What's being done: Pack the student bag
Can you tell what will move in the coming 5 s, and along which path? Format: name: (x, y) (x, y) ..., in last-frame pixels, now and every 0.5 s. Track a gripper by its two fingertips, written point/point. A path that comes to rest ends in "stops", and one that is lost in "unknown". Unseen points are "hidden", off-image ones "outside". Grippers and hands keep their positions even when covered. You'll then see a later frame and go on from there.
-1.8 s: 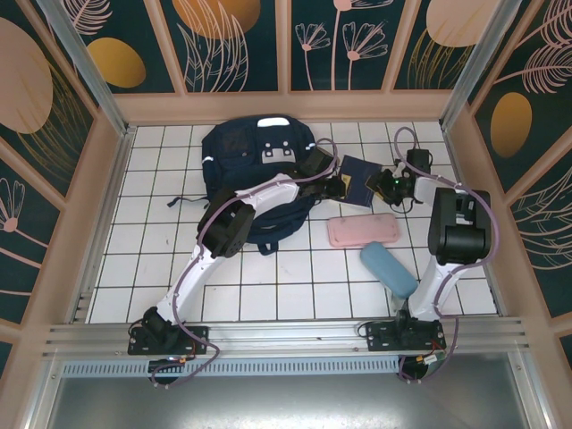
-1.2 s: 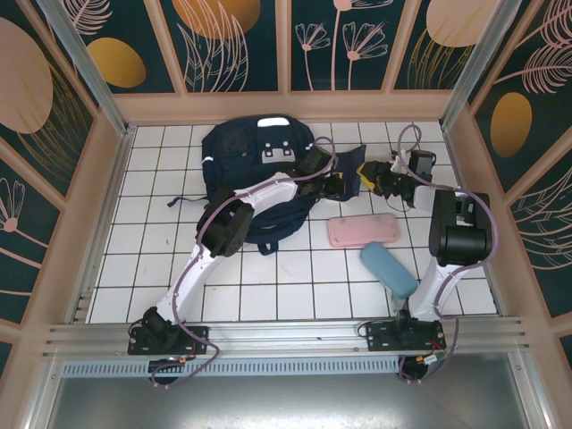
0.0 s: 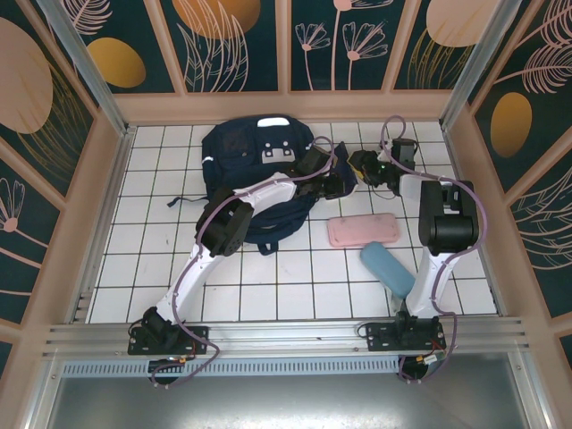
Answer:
navy book with yellow label: (341, 173) (341, 174) (341, 176) (341, 176) (341, 176) (342, 175) (345, 171) (348, 168) (334, 160) (307, 150) (290, 143)
left gripper: (343, 181)/(342, 192) (343, 181)/(342, 193) (342, 182)/(341, 193) (337, 181)/(336, 192) (332, 181)/(331, 190) (331, 180)/(330, 190) (332, 177)/(331, 188) (333, 175)/(331, 186) (320, 166)/(313, 183) (298, 152)/(282, 179) (283, 143)/(263, 172)
right gripper: (349, 161)/(359, 178) (352, 170)/(359, 184) (354, 179)/(359, 190) (354, 178)/(358, 188) (354, 177)/(357, 186) (350, 177)/(354, 186) (350, 176)/(353, 184) (350, 175)/(352, 182) (337, 170)/(341, 177) (315, 163)/(322, 170) (302, 158)/(310, 166)

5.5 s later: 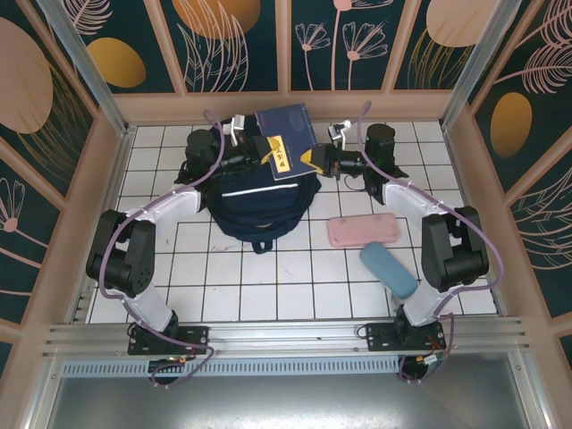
navy book with yellow label: (288, 141) (276, 132) (282, 147) (328, 147) (342, 156) (343, 161) (343, 172) (323, 186) (296, 184) (277, 174) hidden
left gripper: (279, 141)/(263, 162) (267, 137)/(257, 159) (267, 143)/(251, 175) (280, 177)/(278, 188) (289, 206)/(282, 213) (286, 195)/(280, 201) (284, 181)/(277, 186) (282, 168)/(276, 173) (282, 163)/(276, 168) (280, 162)/(274, 167) (268, 161)/(264, 169)
right gripper: (301, 156)/(309, 164) (284, 147)/(294, 166) (289, 158)/(299, 176) (328, 159)/(333, 168) (341, 166)/(345, 174) (341, 172)/(346, 180) (341, 182)/(346, 190) (326, 195)/(331, 203) (302, 188)/(308, 197) (286, 174)/(293, 184) (297, 177)/(308, 193)

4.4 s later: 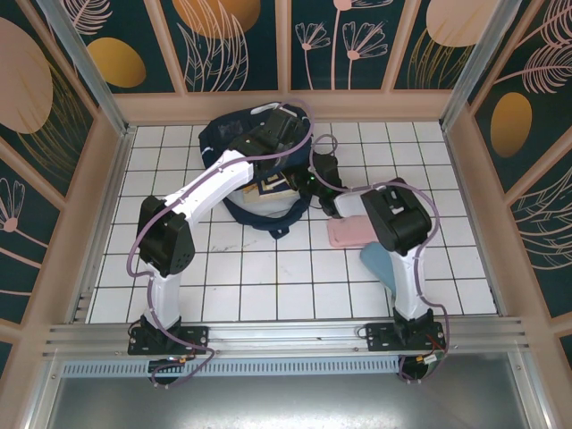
left gripper: (282, 162)/(276, 166) (270, 161)/(266, 169) (258, 160)/(256, 171) (237, 174)/(237, 186) (231, 185)/(234, 194) (235, 189)/(236, 198) (240, 194)/(240, 203) (241, 201)/(237, 209) (232, 203)/(226, 212) (237, 206)/(230, 215) (238, 205)/(230, 213)
right gripper: (284, 173)/(290, 182) (295, 176)/(305, 191) (306, 180)/(320, 200) (290, 179)/(304, 197) (282, 187)/(294, 203) (286, 180)/(296, 192) (294, 178)/(300, 186) (292, 177)/(299, 185) (294, 177)/(300, 185) (299, 175)/(306, 183) (300, 175)/(307, 182)

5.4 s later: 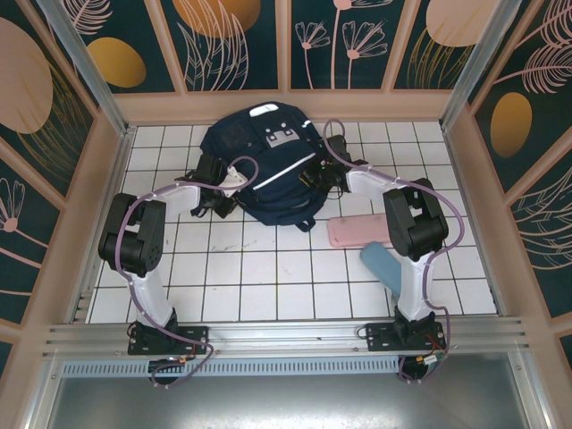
navy backpack: (267, 164) (266, 163) (266, 162) (282, 162) (286, 163) stops
left gripper: (236, 204)/(227, 214) (234, 197)/(227, 206) (238, 185)/(235, 194) (234, 171)/(234, 178) (237, 173)/(236, 180) (238, 175)/(237, 182) stops
right gripper: (300, 175)/(307, 182) (299, 175)/(305, 182) (296, 175)/(303, 182) (326, 154)/(331, 162) (301, 173)/(307, 183) (277, 184)/(284, 195) (266, 183)/(271, 195) (258, 184)/(264, 195) (253, 185)/(259, 195) stops

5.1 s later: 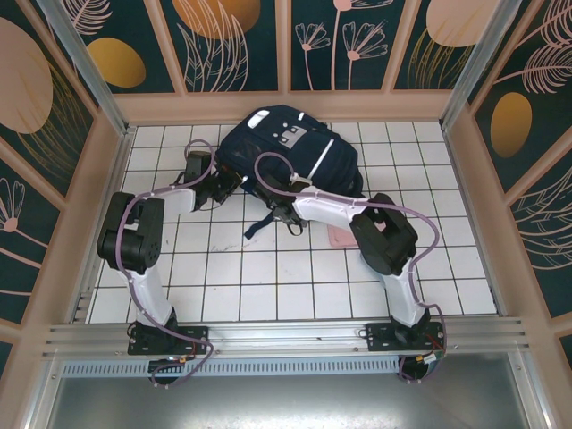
navy backpack: (289, 164) (284, 163) (273, 163) (259, 164) (251, 164) stops
left gripper: (240, 177)/(239, 183) (234, 177)/(233, 183) (223, 178)/(221, 185) (209, 180)/(209, 187) (205, 183)/(204, 191) (215, 188)/(211, 199) (227, 194)/(214, 214) (231, 195)/(217, 218) (238, 198)/(225, 224) (244, 202)/(232, 224) (239, 207)/(232, 220)
right gripper: (255, 188)/(261, 197) (280, 185)/(286, 194) (274, 185)/(281, 195) (260, 186)/(267, 197) (252, 187)/(259, 199) (253, 189)/(260, 201) (262, 198)/(269, 212) (261, 197)/(268, 211) (260, 196)/(267, 210) (260, 194)/(267, 208) (277, 197)/(283, 208)

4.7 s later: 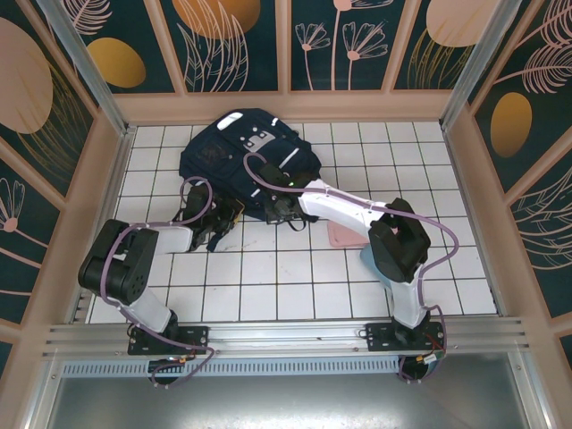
navy backpack: (251, 164) (248, 166) (245, 167) (242, 168) (240, 168) (239, 168) (227, 165) (223, 166) stops
left gripper: (242, 205)/(231, 224) (237, 209)/(232, 216) (229, 208)/(225, 215) (222, 207)/(218, 214) (217, 206)/(214, 214) (214, 206)/(210, 213) (197, 199)/(194, 206) (186, 189)/(182, 199) (199, 197)/(191, 214) (211, 205)/(199, 227) (215, 214)/(204, 236)
right gripper: (260, 193)/(267, 206) (288, 200)/(293, 209) (278, 206)/(283, 215) (268, 211)/(273, 221) (262, 214)/(268, 224) (268, 208)/(274, 218) (271, 198)/(276, 206) (273, 198)/(275, 206) (272, 199)/(275, 207) (270, 200)/(274, 208) (268, 203)/(273, 212)

